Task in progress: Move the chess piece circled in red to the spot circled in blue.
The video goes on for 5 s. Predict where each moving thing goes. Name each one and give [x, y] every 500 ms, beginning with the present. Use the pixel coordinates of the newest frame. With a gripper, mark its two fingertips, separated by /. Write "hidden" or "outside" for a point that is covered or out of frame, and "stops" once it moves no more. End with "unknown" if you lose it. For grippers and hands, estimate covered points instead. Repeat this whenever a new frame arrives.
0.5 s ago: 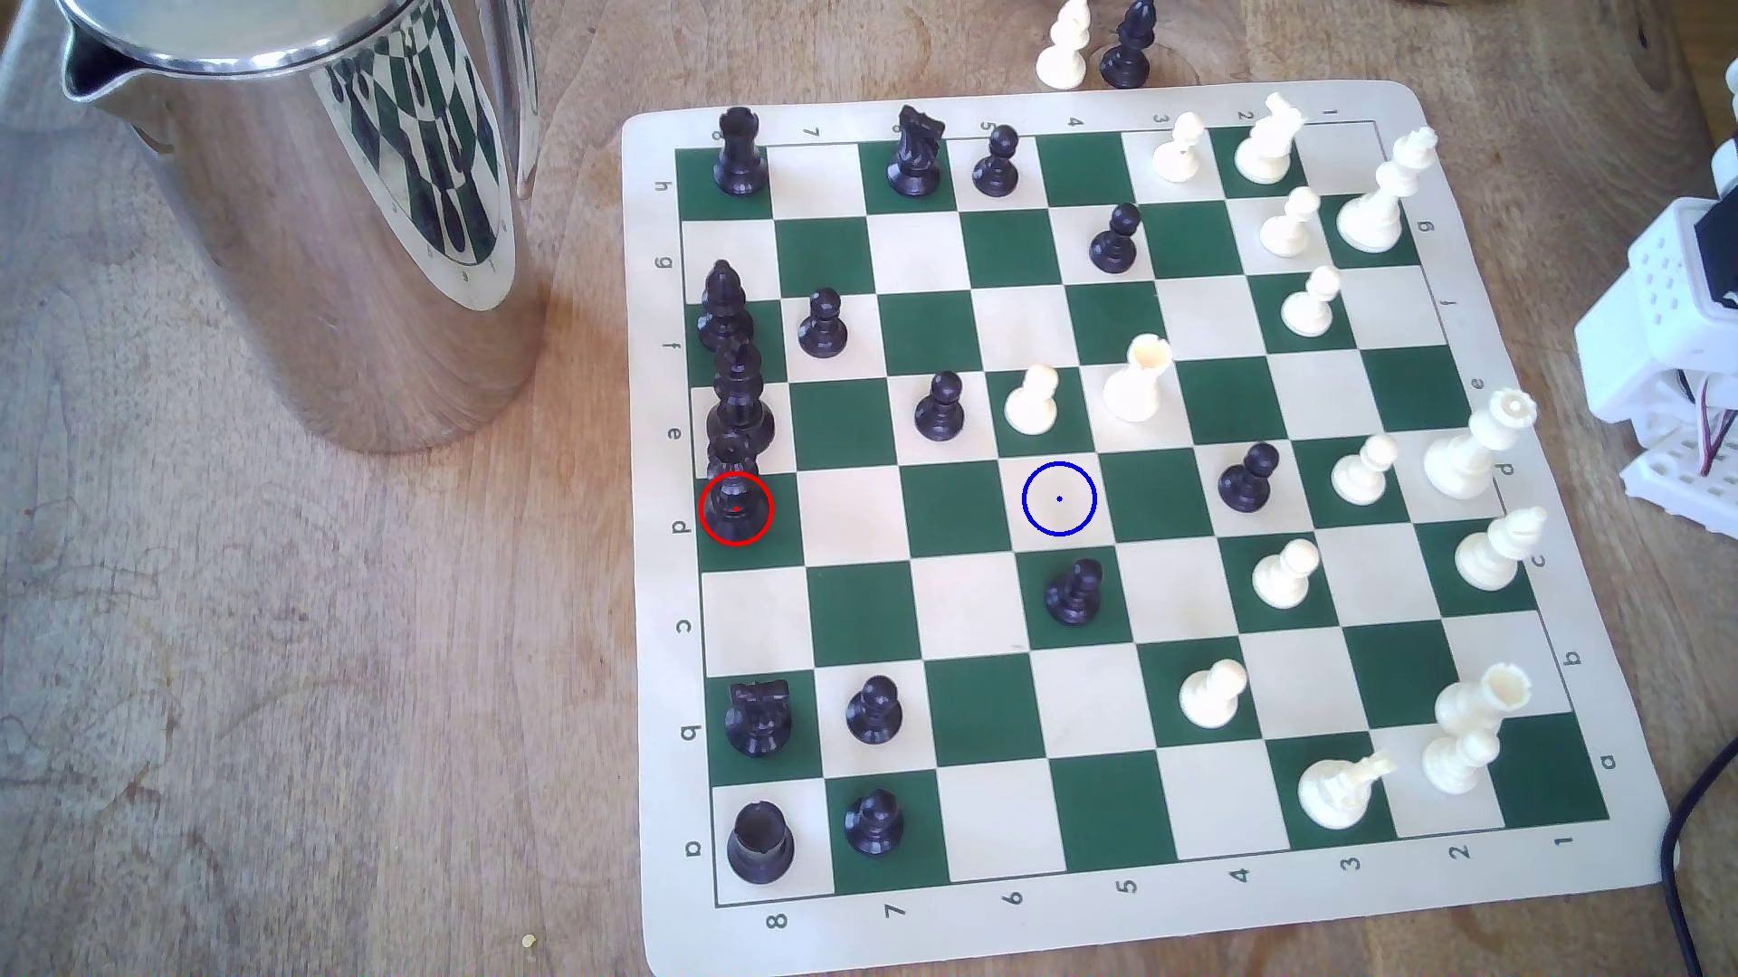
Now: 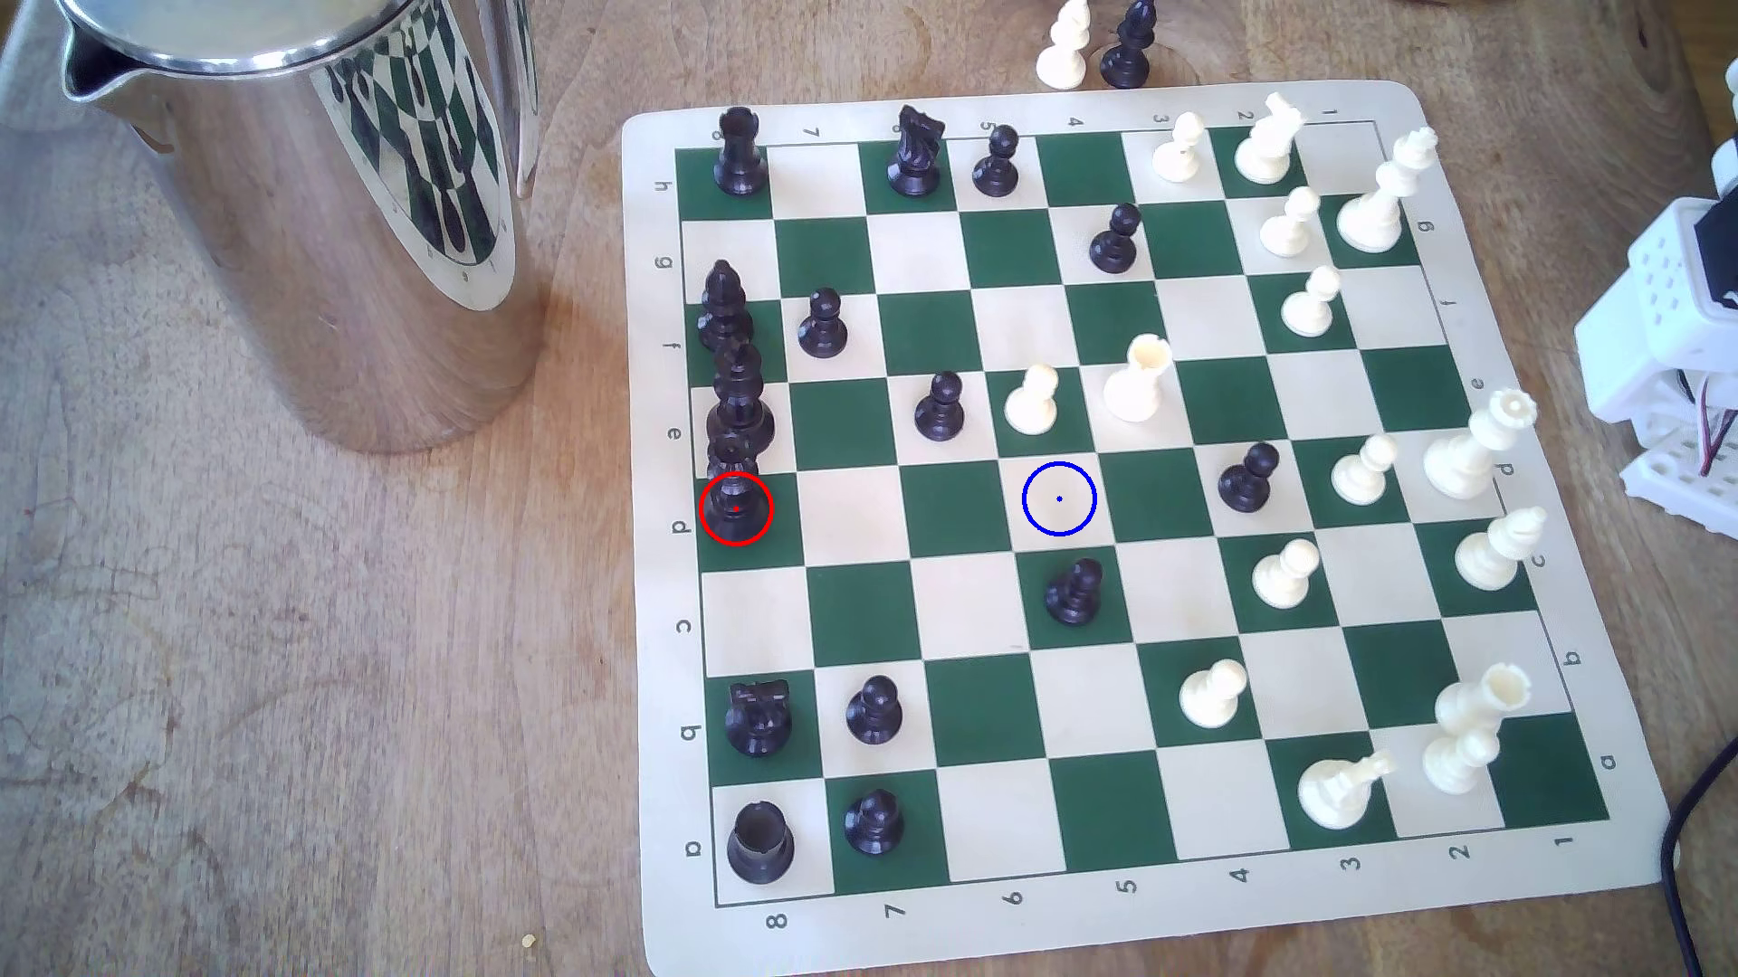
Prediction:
gripper: outside outside outside [1241, 114]/[1241, 112] [1026, 326]/[1026, 325] [868, 349]/[868, 347] [760, 433]/[759, 392] [736, 432]/[739, 387] [723, 430]/[728, 383] [722, 456]/[726, 407] [722, 477]/[725, 430]

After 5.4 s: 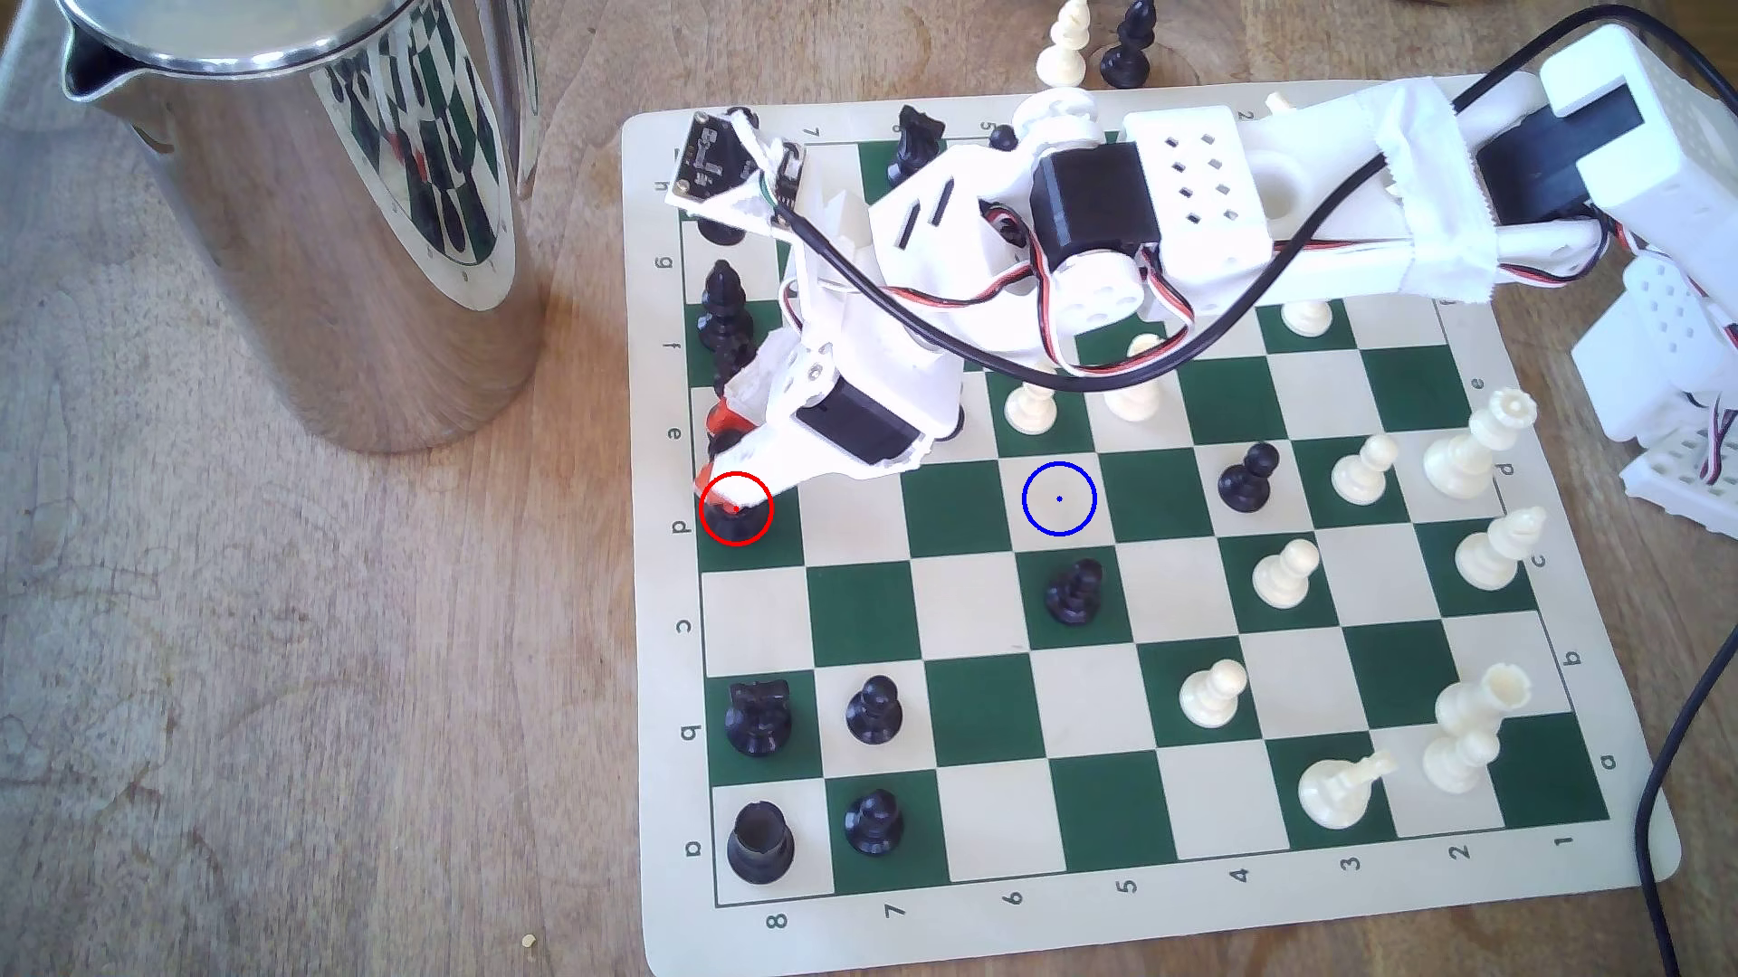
black chess queen: [733, 486] [733, 486] [731, 472] [810, 375] [955, 381] [1018, 404] [1051, 433] [1056, 448] [1061, 464] [1065, 476] [1067, 478]
gripper: [716, 475]/[718, 442] [715, 472]/[716, 455] [717, 460]/[718, 442] [792, 319]/[793, 301] [961, 357]/[959, 339] [1008, 385]/[1008, 368] [1039, 413]/[1038, 397] [1042, 440]/[1040, 424] [1040, 458]/[1039, 441] [1043, 467]/[1040, 440] [1054, 472]/[1050, 422]

